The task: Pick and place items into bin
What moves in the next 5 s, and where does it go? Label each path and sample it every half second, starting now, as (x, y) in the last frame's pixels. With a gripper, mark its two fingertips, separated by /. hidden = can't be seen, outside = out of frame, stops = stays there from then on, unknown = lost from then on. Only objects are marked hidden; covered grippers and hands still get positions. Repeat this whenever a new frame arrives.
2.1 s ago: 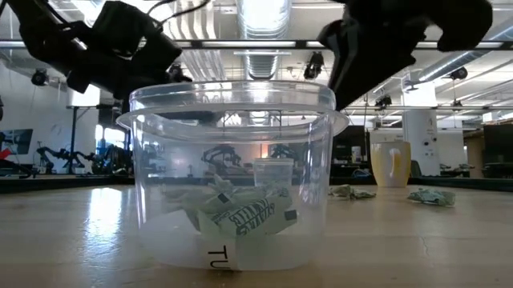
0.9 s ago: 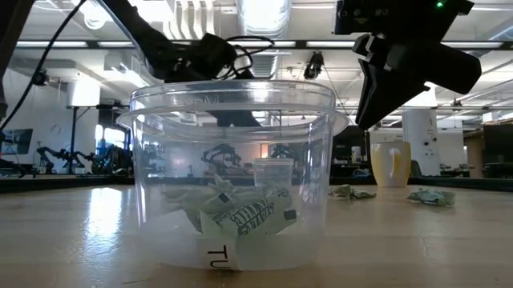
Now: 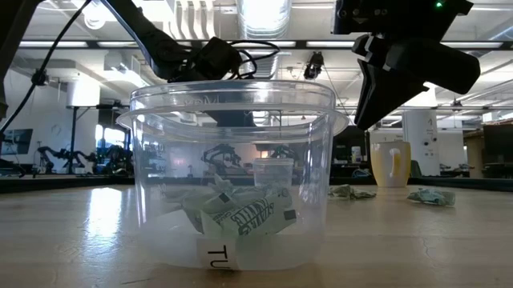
crumpled green printed wrapper: (432, 197) (432, 197) (432, 197) (432, 197) (432, 197) (433, 197) (433, 197) (435, 197) (427, 190) (383, 143) (338, 73)
robot's left gripper: (264, 140)/(264, 140) (264, 140)/(264, 141) (264, 138)/(264, 140) (231, 126)/(229, 126) (211, 126)/(207, 126) (184, 144)/(179, 145) (183, 126)/(178, 127) stops
robot's right gripper: (360, 127)/(358, 124) (359, 126)/(357, 124) (358, 127)/(357, 124) (403, 169)/(402, 166) (397, 154)/(398, 154) (417, 183)/(421, 180) (427, 195)/(431, 191) (440, 199)/(440, 197) (435, 192)/(435, 192) (387, 143)/(387, 143) (340, 71)/(340, 71)

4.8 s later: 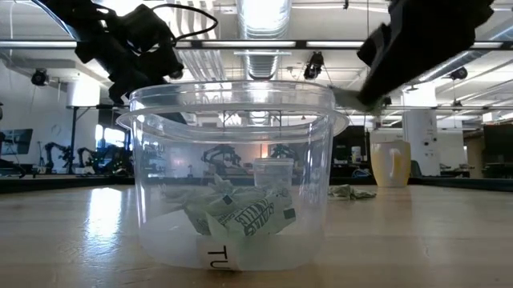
crumpled green printed wrapper: (353, 100) (316, 34) (281, 36) (246, 38) (219, 54) (225, 124) (231, 194) stops
robot's left gripper: (184, 124)/(180, 125) (185, 130)/(181, 130) (186, 130)/(182, 131) (186, 131)/(182, 131) (186, 131)/(182, 132) (186, 131)/(182, 132) (176, 147)/(170, 146) (181, 148)/(174, 146) (182, 156)/(176, 157) (181, 186)/(175, 189) (179, 188)/(174, 190)
robot's right gripper: (357, 98)/(357, 98) (328, 33)/(328, 33) outside outside (240, 45)/(240, 45) (241, 46)/(233, 53) (306, 57)/(300, 60) (337, 66)/(333, 66) (354, 84)/(351, 82) stops

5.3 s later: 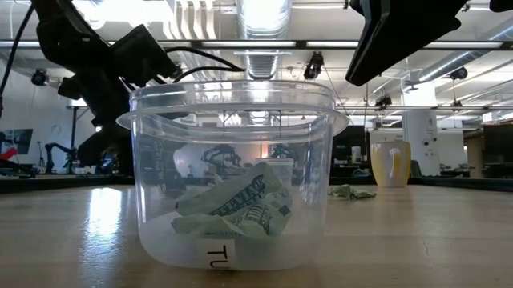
robot's left gripper: (177, 189)/(176, 189) (186, 175)/(186, 175) (210, 116)/(210, 116) (232, 111)/(232, 111) (262, 128)/(262, 128) (265, 136)/(265, 136) (264, 136)/(265, 138) (255, 133)/(256, 134) (208, 122)/(205, 122) (186, 116)/(182, 116) (185, 113)/(182, 113)
robot's right gripper: (353, 82)/(350, 81) (353, 82)/(350, 81) (353, 82)/(350, 81) (352, 82)/(349, 81) (352, 83)/(349, 81) (353, 84)/(350, 83) (353, 84)/(350, 83) (350, 99)/(348, 97) (352, 146)/(351, 142) (345, 178)/(344, 173) (349, 193)/(346, 180)

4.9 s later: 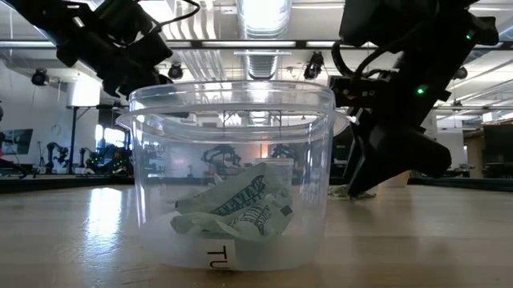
crumpled green printed wrapper: (231, 194) (231, 194) (231, 194) (231, 194) (231, 194) (231, 194) (231, 194) (232, 197) (234, 200) (236, 203) (236, 203)
crumpled pale green wrapper: (341, 191) (341, 191) (340, 191) (336, 179) (331, 166) (308, 99) (285, 37) (262, 75) (239, 136) (215, 197) (211, 210)
robot's left gripper: (185, 111)/(182, 111) (185, 113)/(182, 113) (185, 114)/(181, 114) (185, 114)/(181, 114) (184, 114)/(181, 115) (184, 115)/(181, 115) (184, 115)/(181, 115) (184, 115)/(181, 115) (184, 115)/(180, 116) (184, 115)/(180, 116) (189, 141)/(184, 141)
robot's right gripper: (350, 192)/(346, 180) (349, 195)/(346, 184) (346, 189)/(345, 187) (345, 188)/(345, 188) (336, 169)/(336, 169) (314, 95)/(314, 95) (292, 30)/(291, 30) outside (256, 13)/(256, 13) (257, 17)/(249, 24) (288, 58)/(277, 64)

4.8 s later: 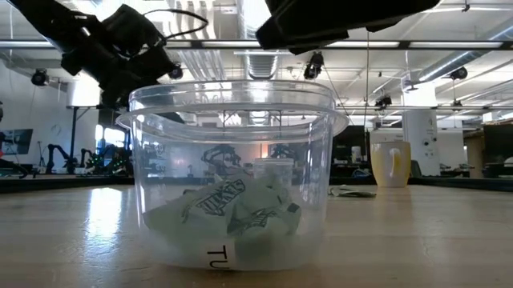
robot's left gripper: (185, 126)/(181, 126) (198, 153)/(191, 153) (210, 165)/(204, 166) (214, 165)/(209, 166) (217, 161)/(212, 162) (221, 177)/(217, 178) (218, 179)/(215, 181) (218, 176)/(218, 177) (216, 178)/(215, 178) (220, 175)/(214, 178) (225, 177)/(219, 180)
robot's right gripper: (276, 35)/(262, 43) (307, 90)/(301, 92) (321, 118)/(316, 117) (319, 116)/(315, 116) stops

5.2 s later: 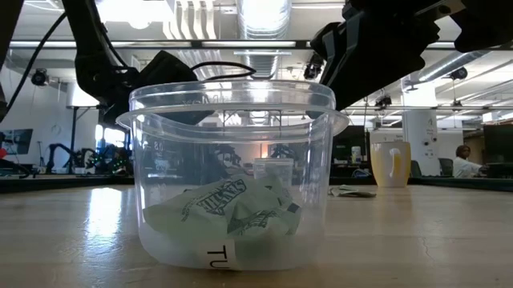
small wrapper scrap: hidden hidden hidden hidden hidden hidden hidden (255, 158) (271, 120) (274, 129) (272, 139)
robot's left gripper: (226, 176)/(220, 179) (225, 178)/(223, 179) (223, 178)/(222, 178) (226, 175)/(220, 178) (229, 174)/(224, 177) (237, 181)/(233, 184) (235, 184)/(235, 184) (240, 154)/(240, 154) (258, 114)/(258, 114) (262, 116)/(262, 116) (269, 138)/(269, 138)
robot's right gripper: (316, 115)/(312, 115) (316, 115)/(312, 114) (316, 117)/(313, 116) (317, 120)/(313, 119) (316, 120)/(313, 119) (316, 121)/(313, 120) (316, 121)/(312, 120) (316, 121)/(312, 120) (315, 120)/(312, 120) (319, 123)/(315, 122) (322, 125)/(318, 124)

